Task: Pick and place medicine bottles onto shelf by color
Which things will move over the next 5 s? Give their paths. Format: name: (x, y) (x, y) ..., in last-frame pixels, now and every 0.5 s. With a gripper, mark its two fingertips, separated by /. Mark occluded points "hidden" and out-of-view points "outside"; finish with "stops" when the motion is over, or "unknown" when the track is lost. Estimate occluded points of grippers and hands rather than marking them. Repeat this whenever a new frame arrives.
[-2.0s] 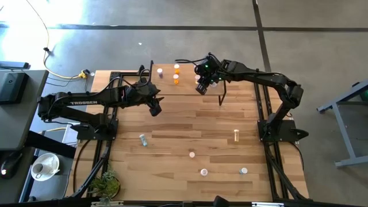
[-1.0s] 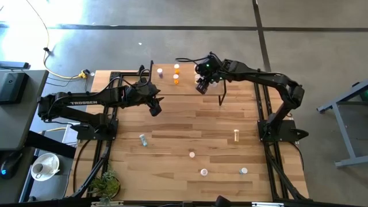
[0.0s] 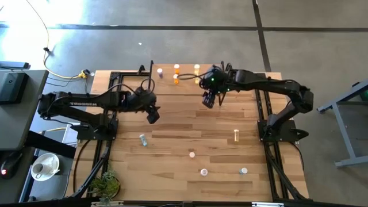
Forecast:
light blue medicine bottle: (143, 140) (143, 140) (143, 140) hidden hidden hidden hidden hidden hidden (156, 114) (163, 105)
robot's left gripper: (157, 102)/(160, 107) (152, 116)/(155, 121) (150, 128)/(154, 133) (148, 141)/(153, 144) (147, 145)/(153, 147) (141, 142)/(148, 144) (140, 142)/(146, 143) (142, 142)/(144, 143) (147, 134)/(150, 136) (154, 114)/(157, 116) (164, 100)/(166, 103)
robot's right gripper: (202, 95)/(205, 89) (194, 109)/(196, 103) (190, 116)/(191, 110) (193, 122)/(195, 116) (194, 126)/(195, 119) (193, 126)/(194, 119) (193, 126)/(194, 119) (192, 120)/(193, 113) (189, 112)/(190, 105) (184, 107)/(183, 99) (181, 102)/(179, 94)

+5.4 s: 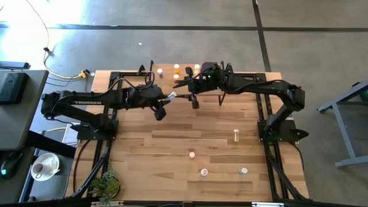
light blue medicine bottle: (170, 97) (164, 98) (160, 99) (158, 99) (160, 98) (160, 98) (160, 98) (160, 95) (160, 81) stops
robot's left gripper: (169, 97)/(170, 100) (165, 100)/(166, 103) (159, 100)/(160, 103) (160, 101)/(160, 104) (161, 99)/(161, 102) (161, 99)/(161, 102) (161, 98)/(161, 102) (158, 93)/(161, 99) (151, 87)/(155, 94) (149, 91)/(153, 98) (149, 91)/(153, 98)
robot's right gripper: (175, 97)/(174, 89) (165, 96)/(164, 88) (162, 98)/(162, 91) (162, 99)/(161, 92) (161, 101)/(161, 94) (161, 100)/(161, 96) (161, 100)/(161, 96) (161, 97)/(161, 94) (161, 82)/(161, 78) (160, 75)/(160, 72) (160, 82)/(161, 79)

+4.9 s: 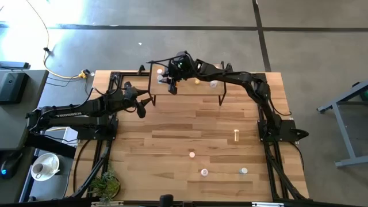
robot's right gripper: (160, 81)/(160, 78) (160, 83)/(160, 80) (160, 83)/(160, 80) (161, 84)/(161, 81) (161, 84)/(161, 79) (161, 83)/(161, 78) (169, 77)/(170, 71) (179, 81)/(179, 75) (179, 75)/(180, 69) (179, 82)/(179, 77) (179, 84)/(179, 78)

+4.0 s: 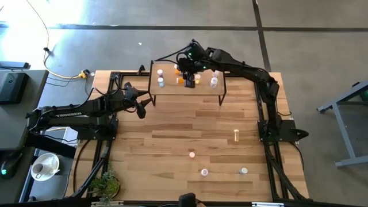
orange medicine bottle: (181, 81) hidden hidden hidden hidden hidden hidden (167, 81) (161, 84) (159, 84) (158, 84)
robot's left gripper: (149, 92)/(153, 98) (149, 92)/(153, 98) (149, 92)/(153, 98) (149, 92)/(153, 98) (149, 92)/(153, 98) (149, 92)/(153, 98) (150, 92)/(154, 98) (160, 91)/(163, 97) (165, 85)/(167, 92) (163, 81)/(166, 89) (163, 80)/(165, 86)
robot's right gripper: (179, 75)/(180, 69) (179, 82)/(179, 77) (179, 84)/(179, 78) (180, 84)/(180, 79) (180, 85)/(180, 80) (180, 84)/(180, 81) (174, 79)/(174, 75) (165, 88)/(164, 84) (160, 89)/(158, 86) (158, 88)/(157, 84) (156, 88)/(155, 85)

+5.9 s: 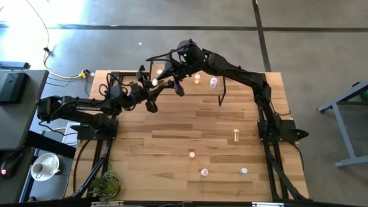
orange medicine bottle: (158, 83) (161, 89) (165, 96) (168, 100) (169, 100) (170, 99) (170, 99) (172, 95) (175, 87) (180, 77) (178, 78)
robot's left gripper: (164, 81)/(165, 85) (165, 82)/(167, 85) (168, 98)/(169, 101) (171, 102)/(171, 105) (172, 101)/(173, 104) (172, 100)/(173, 103) (172, 100)/(173, 103) (172, 99)/(173, 103) (170, 96)/(172, 103) (162, 89)/(165, 96) (156, 88)/(159, 95)
robot's right gripper: (159, 87)/(157, 81) (166, 81)/(166, 74) (172, 93)/(170, 86) (169, 104)/(167, 98) (169, 103)/(167, 97) (169, 104)/(168, 97) (169, 103)/(168, 98) (170, 103)/(169, 99) (172, 94)/(171, 90) (180, 76)/(180, 72) (177, 81)/(177, 77)

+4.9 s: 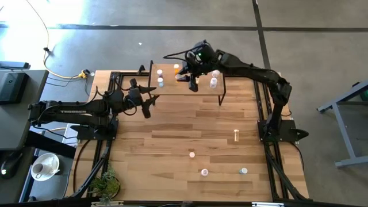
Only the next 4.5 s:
robot's right gripper: (178, 80)/(177, 76) (174, 76)/(175, 72) (175, 75)/(177, 71) (175, 79)/(176, 75) (176, 80)/(177, 77) (176, 80)/(177, 76) (175, 80)/(177, 75) (181, 79)/(183, 74) (197, 92)/(198, 87) (207, 95)/(209, 90)

